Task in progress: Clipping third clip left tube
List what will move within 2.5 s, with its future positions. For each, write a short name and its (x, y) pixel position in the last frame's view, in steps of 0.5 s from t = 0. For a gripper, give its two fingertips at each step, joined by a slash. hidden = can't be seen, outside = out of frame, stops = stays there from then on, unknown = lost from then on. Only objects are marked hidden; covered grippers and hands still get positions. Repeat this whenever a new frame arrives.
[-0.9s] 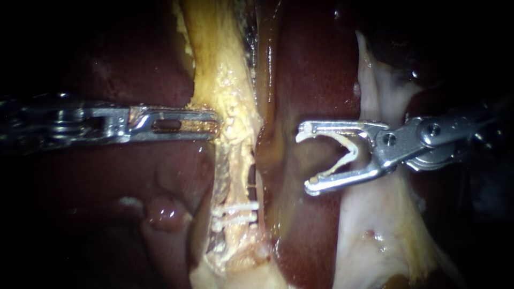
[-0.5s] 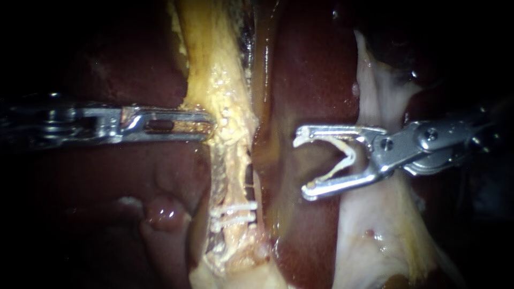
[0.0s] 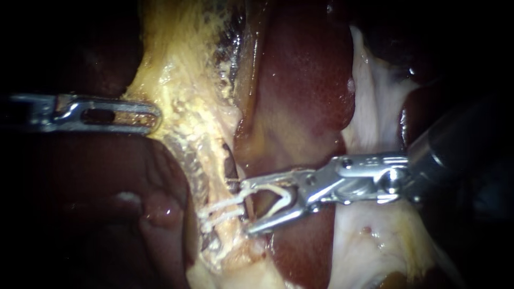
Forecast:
white surgical clip: (267, 202) (250, 185) (235, 190) (227, 182) (219, 171) (215, 164)
right gripper: (239, 186)/(247, 231) (223, 171)/(230, 210) (213, 177)/(212, 218) (209, 170)/(203, 208) (207, 160)/(196, 194) (206, 153)/(192, 185)

